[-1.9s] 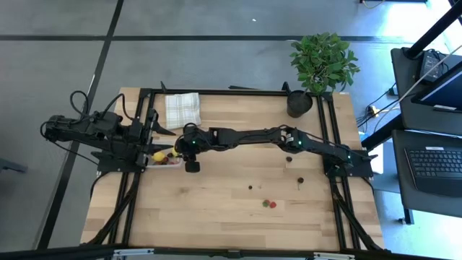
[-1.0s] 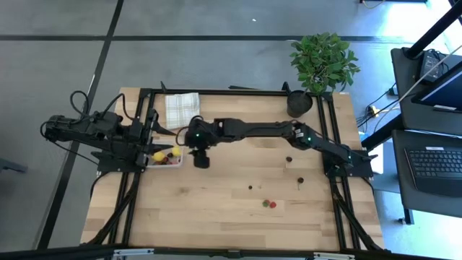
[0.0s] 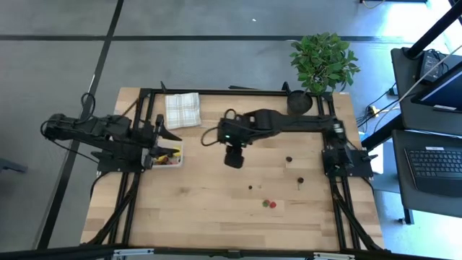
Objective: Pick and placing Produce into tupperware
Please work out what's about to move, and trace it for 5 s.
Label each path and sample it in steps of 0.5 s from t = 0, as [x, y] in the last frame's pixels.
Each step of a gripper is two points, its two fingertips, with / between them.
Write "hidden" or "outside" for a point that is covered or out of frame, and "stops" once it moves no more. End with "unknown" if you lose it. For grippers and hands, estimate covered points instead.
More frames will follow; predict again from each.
robot's left gripper: [183, 141]/[180, 151] [199, 143]/[197, 153] [223, 148]/[222, 158] [230, 151]/[229, 160] stops
robot's right gripper: [227, 149]/[229, 141] [248, 148]/[251, 140] [264, 160]/[266, 152] [263, 178]/[263, 170] [270, 208]/[268, 200] [263, 210]/[261, 204] [265, 209]/[264, 205] [264, 210]/[263, 206] [262, 209]/[261, 205] [261, 208]/[261, 208] [257, 202]/[257, 202]

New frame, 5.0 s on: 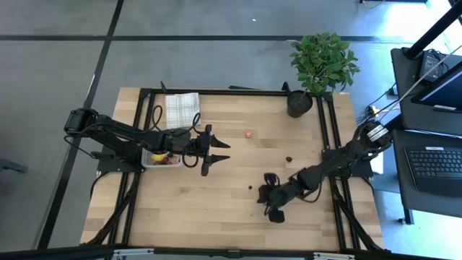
green-topped strawberry: hidden hidden [236, 146] [217, 147] [217, 148] [217, 148] hidden hidden hidden hidden hidden
robot's left gripper: [230, 148]/[230, 157] [230, 150]/[230, 159] [232, 141]/[232, 150] [232, 141]/[232, 150] [232, 144]/[232, 153] [231, 144]/[231, 153] [231, 146]/[231, 151] [231, 146]/[231, 150] [230, 145]/[230, 149] [213, 139]/[213, 142] [183, 148]/[184, 150]
robot's right gripper: [257, 202]/[257, 202] [249, 155]/[249, 155] [232, 141]/[232, 141] [214, 146]/[214, 146] [215, 147]/[215, 147] [215, 146]/[215, 146] [215, 146]/[215, 146] [215, 146]/[215, 146] [215, 148]/[215, 146] [218, 155]/[219, 145] [225, 150]/[227, 141]

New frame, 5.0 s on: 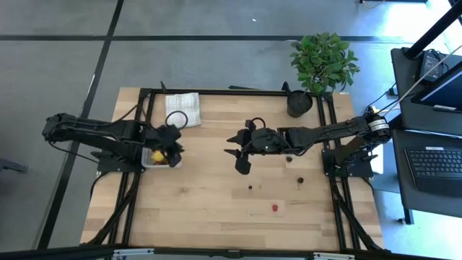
robot's left gripper: [183, 148]/[184, 150] [169, 152]/[171, 154] stops
robot's right gripper: [225, 150]/[227, 141] [224, 148]/[227, 139] [224, 147]/[227, 139] [224, 147]/[227, 139] [224, 147]/[227, 139] [230, 142]/[234, 135] [241, 126]/[247, 120] [245, 125]/[250, 121] [244, 135]/[249, 130] stops

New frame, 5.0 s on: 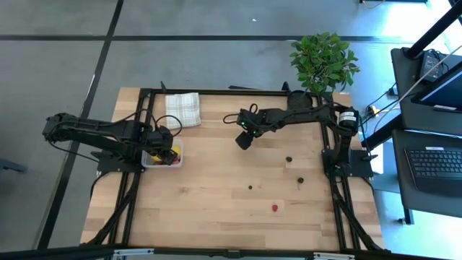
robot's left gripper: [168, 153]/[168, 154] [167, 153]/[168, 154] [167, 153]/[169, 154] [167, 153]/[169, 154] [168, 152]/[168, 152] [170, 152]/[170, 152] [187, 150]/[188, 154] [199, 142]/[199, 153] [202, 131]/[203, 141] [204, 130]/[205, 140] [205, 127]/[207, 137]
robot's right gripper: [244, 138]/[250, 132] [242, 137]/[248, 131] [243, 138]/[249, 131] [245, 138]/[250, 133] [248, 138]/[250, 136] [229, 147]/[230, 146] [204, 140]/[205, 138] [202, 142]/[203, 140] [202, 140]/[203, 138] [200, 138]/[201, 136] [197, 135]/[198, 133]

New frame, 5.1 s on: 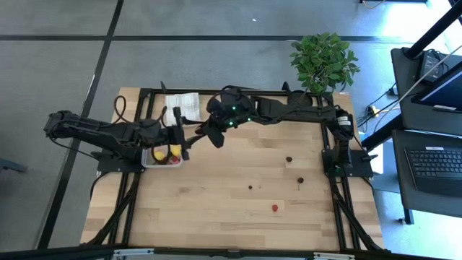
small pink fruit: hidden hidden [193, 125] [193, 125] [193, 125] [193, 125] [190, 123] [186, 125] [182, 131] [176, 141] [168, 153]
robot's left gripper: [205, 123]/[207, 134] [202, 118]/[205, 129] [199, 118]/[202, 125] [199, 118]/[201, 124] [199, 117]/[201, 124] [198, 117]/[201, 123] [195, 117]/[197, 121] [192, 120]/[193, 123] [186, 127]/[188, 130] [184, 138]/[185, 141] [172, 151]/[173, 154]
robot's right gripper: [196, 133]/[196, 131] [193, 131]/[194, 129] [191, 129]/[192, 127] [191, 129]/[192, 128] [191, 130]/[192, 127] [192, 136]/[192, 130] [210, 141]/[212, 135] [220, 143]/[222, 137] stops

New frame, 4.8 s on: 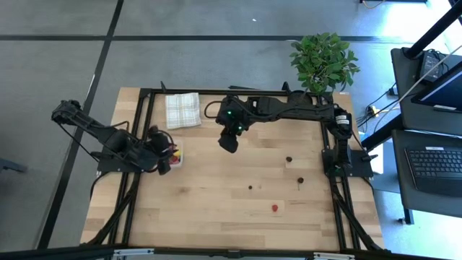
small pink fruit: [171, 149] [165, 158] hidden hidden [178, 158] hidden hidden hidden [171, 162] hidden hidden
robot's left gripper: [177, 146]/[178, 150] [164, 155]/[165, 158] [159, 156]/[161, 159] [161, 155]/[163, 158] [167, 155]/[170, 157] [172, 155]/[175, 157] [171, 154]/[175, 157] [178, 149]/[181, 152] [185, 139]/[187, 141] [191, 141]/[194, 148] [192, 147]/[193, 156]
robot's right gripper: [219, 142]/[221, 136] [216, 140]/[218, 133] [215, 139]/[217, 133] [215, 139]/[217, 133] [216, 140]/[218, 133] [216, 140]/[218, 133] [217, 140]/[218, 133] [223, 142]/[224, 135] [248, 159]/[249, 152] [245, 173]/[247, 164] [241, 177]/[244, 168]

